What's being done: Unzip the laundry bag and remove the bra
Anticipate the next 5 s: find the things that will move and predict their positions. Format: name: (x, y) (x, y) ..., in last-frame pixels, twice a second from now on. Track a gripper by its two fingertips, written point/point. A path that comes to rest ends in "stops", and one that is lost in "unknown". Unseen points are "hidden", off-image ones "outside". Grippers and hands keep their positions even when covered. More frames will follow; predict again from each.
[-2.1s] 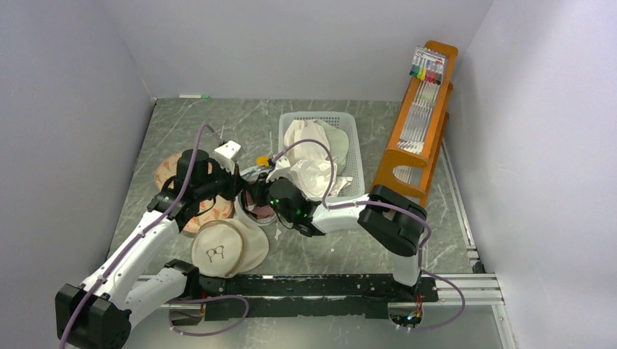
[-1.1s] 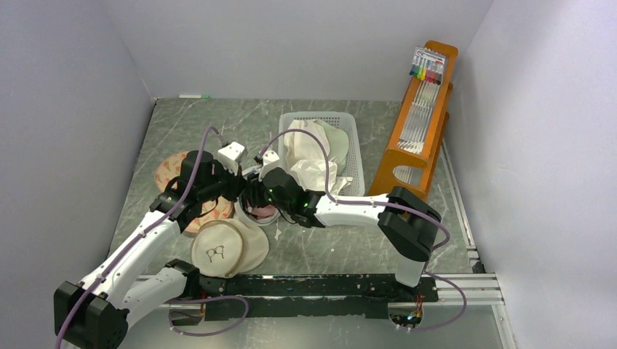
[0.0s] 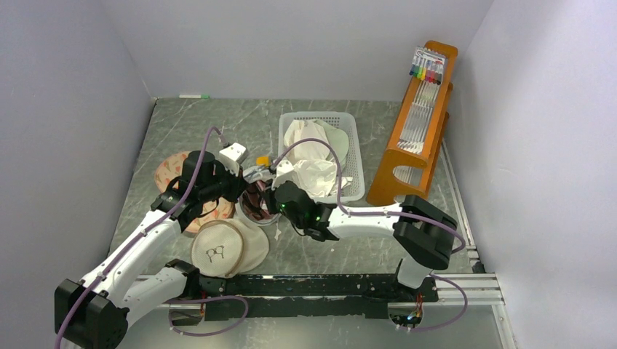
pink bra with black straps: (257, 201) (260, 195) (267, 187) (271, 175) (290, 154) (323, 134) (322, 122) (319, 116) (315, 157) (315, 175) (323, 177)
robot's right gripper: (263, 191)/(264, 191) (265, 176)/(266, 175) (276, 160)/(277, 160) (286, 131)/(287, 131) (304, 100)/(305, 99) (327, 60)/(328, 60) (331, 56)/(332, 55) (334, 70)/(335, 70) (318, 109)/(320, 109) (320, 146)/(321, 146) (319, 167)/(323, 167)

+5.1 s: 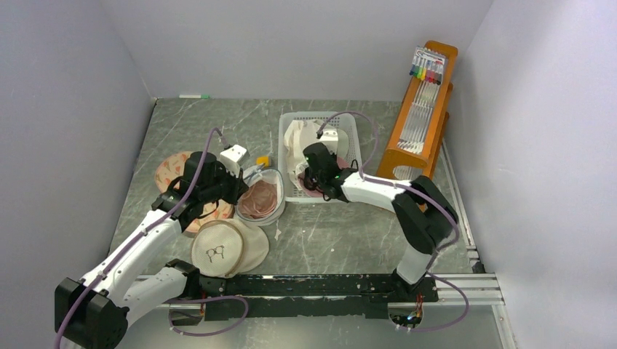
peach satin bra: (257, 199) (259, 199) (259, 199) (259, 201) (257, 201) (255, 200) (256, 197) (260, 188) (279, 169) (305, 152) (317, 147)
robot's right gripper: (316, 164)/(325, 165) (292, 154)/(308, 149) (260, 197)/(270, 190) (246, 185)/(260, 181) (247, 191)/(258, 189) (246, 193)/(253, 192) (254, 183)/(255, 183) (264, 168)/(264, 167) (275, 143)/(276, 143) (310, 112)/(311, 112) (320, 116)/(320, 116)

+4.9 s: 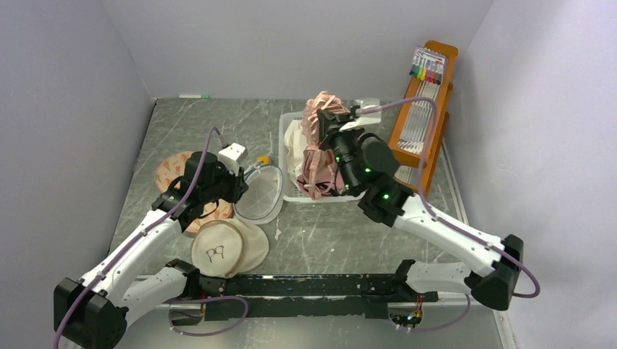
white mesh laundry bag: (258, 194) (258, 194) (258, 194) (258, 194) (258, 194) (256, 192) (250, 186) (250, 183) (250, 181) (248, 186) (246, 175)
peach satin bra: (320, 144) (303, 162) (303, 152) stops
robot's left gripper: (244, 185)/(248, 187) (236, 181)/(256, 191) (215, 171)/(241, 177) (201, 182)/(223, 167) (223, 200)/(231, 178) (232, 197)/(232, 185) (223, 172)/(223, 172) (222, 149)/(222, 149) (226, 152)/(226, 152) (226, 153)/(226, 153) (218, 152)/(231, 161)
robot's right gripper: (320, 109)/(321, 109) (316, 138)/(317, 138) (315, 142)/(336, 143) (313, 141)/(335, 139) (315, 141)/(337, 139) (315, 141)/(336, 139) (315, 142)/(335, 140) (291, 153)/(309, 145) (257, 136)/(274, 132) (230, 130)/(252, 139) (249, 143)/(250, 143)

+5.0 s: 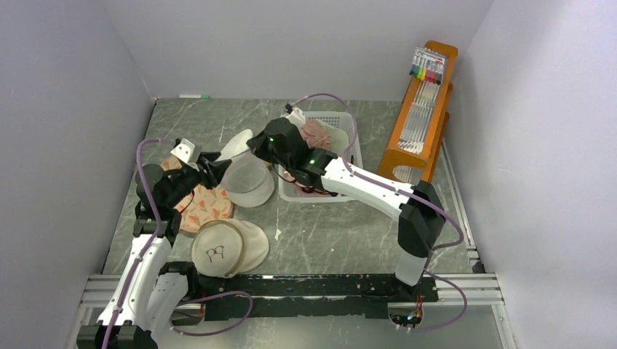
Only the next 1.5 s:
robot's left gripper: (220, 153)/(230, 160) (194, 144)/(221, 155) (185, 145)/(214, 153) (175, 112)/(205, 117)
robot's right gripper: (249, 143)/(250, 143) (258, 157)/(259, 157) (273, 165)/(294, 164) (325, 144)/(357, 132)

